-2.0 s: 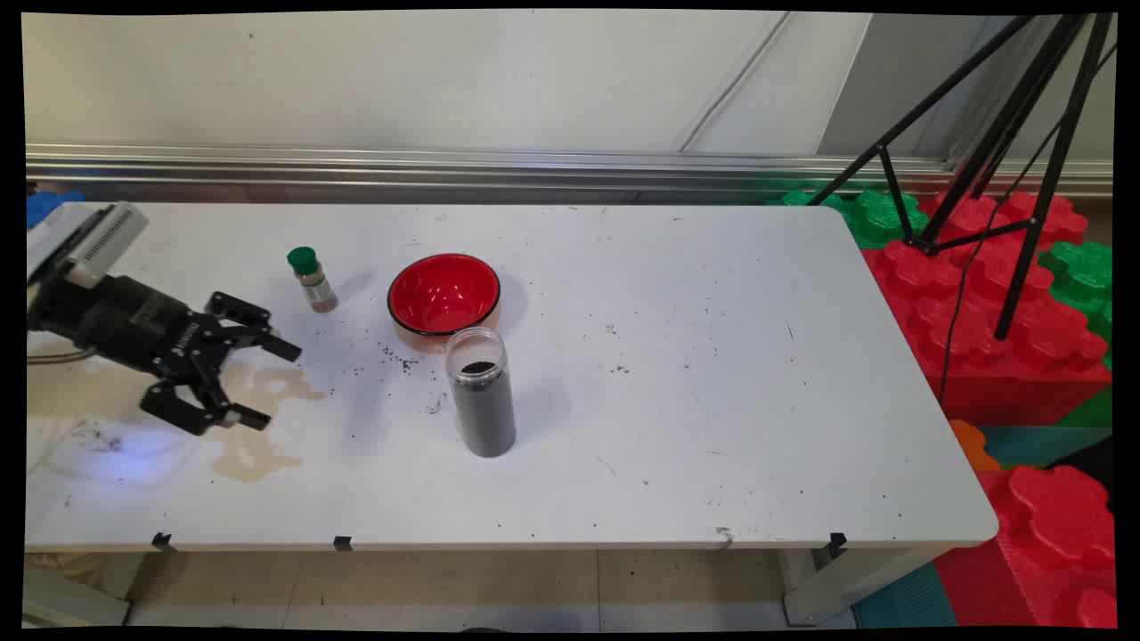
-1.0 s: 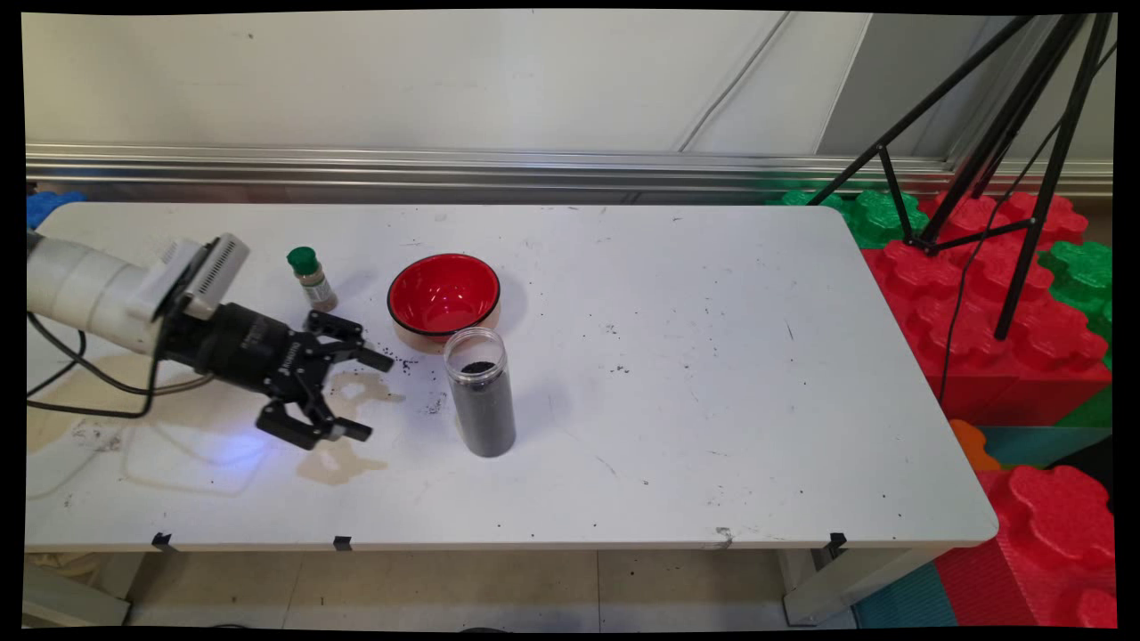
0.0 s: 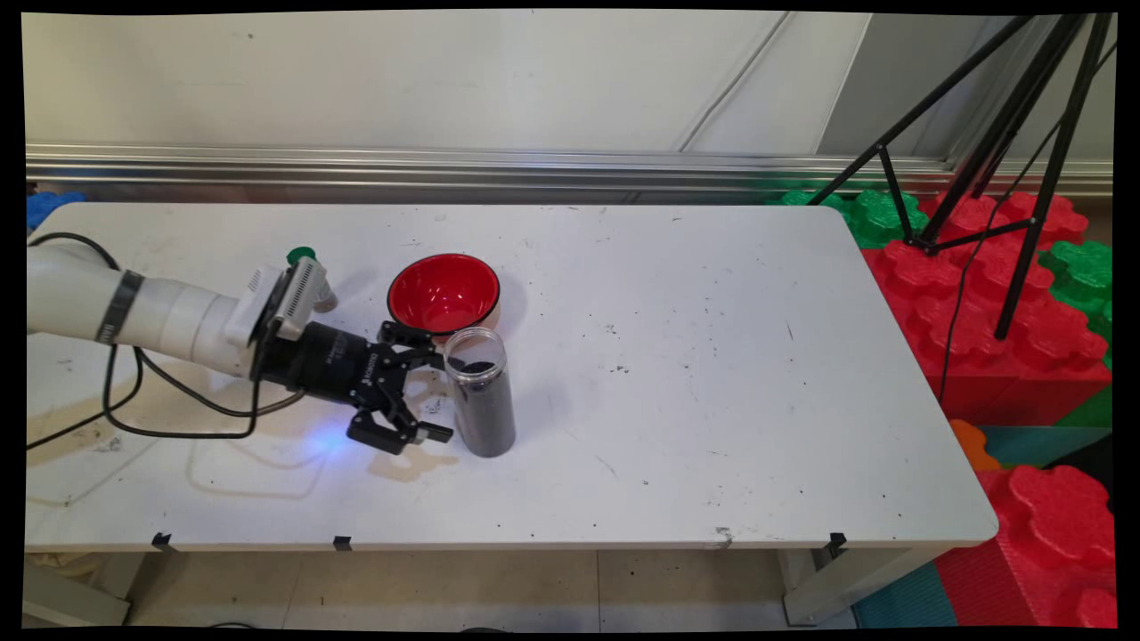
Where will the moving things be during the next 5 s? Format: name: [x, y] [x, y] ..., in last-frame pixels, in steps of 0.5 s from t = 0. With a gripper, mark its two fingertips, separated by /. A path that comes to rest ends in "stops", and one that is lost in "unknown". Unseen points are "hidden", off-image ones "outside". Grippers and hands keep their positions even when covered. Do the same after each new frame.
clear bottle of black seeds: [483, 395] [483, 395] [483, 395] [483, 395] [484, 391] [483, 372] [481, 329] [477, 266] [466, 210] [457, 181] [452, 172]
robot gripper: [463, 367]/[451, 436] [477, 367]/[467, 436] [491, 368]/[483, 436] [502, 372]/[497, 433] [503, 374]/[502, 424] [502, 355]/[501, 406] [499, 314]/[501, 363] [495, 254]/[498, 300] [483, 195]/[488, 239] [475, 165]/[479, 209] [470, 153]/[472, 199]

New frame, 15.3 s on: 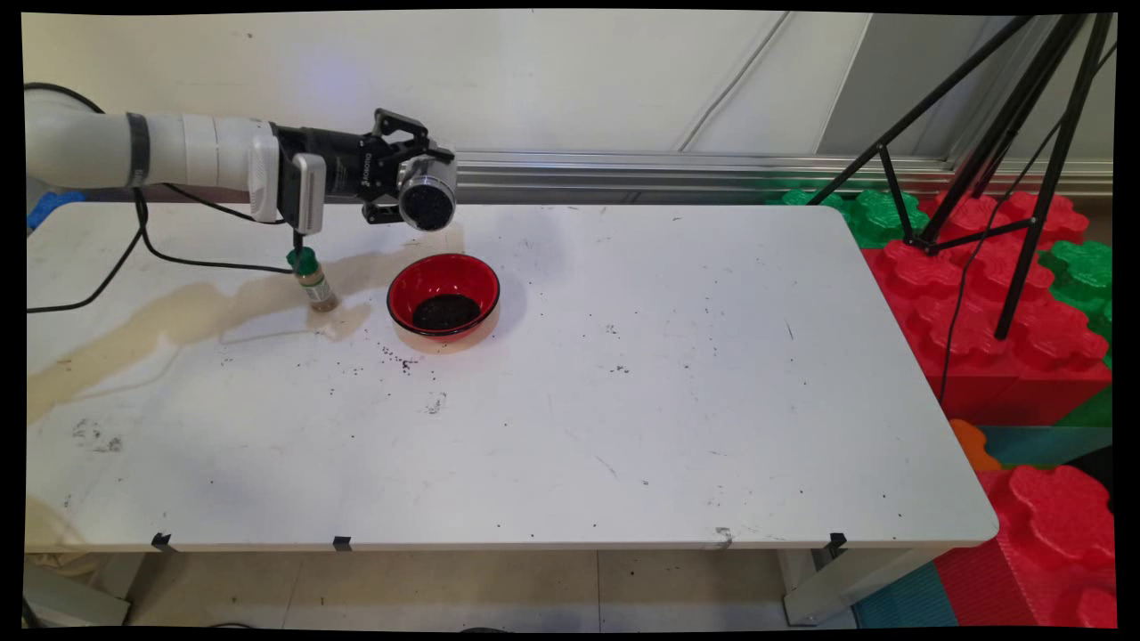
clear bottle of black seeds: [427, 185] [420, 176] [415, 165] [414, 159] [419, 164] [433, 178] [456, 216] [490, 281] [519, 336] [532, 373] [536, 390]
robot gripper: [452, 155]/[444, 203] [443, 151]/[436, 206] [439, 151]/[431, 204] [437, 152]/[430, 200] [441, 157]/[439, 202] [453, 174]/[454, 216] [477, 215]/[477, 254] [510, 280]/[508, 321] [538, 331]/[535, 373] [553, 360]/[547, 406] [557, 374]/[550, 422]

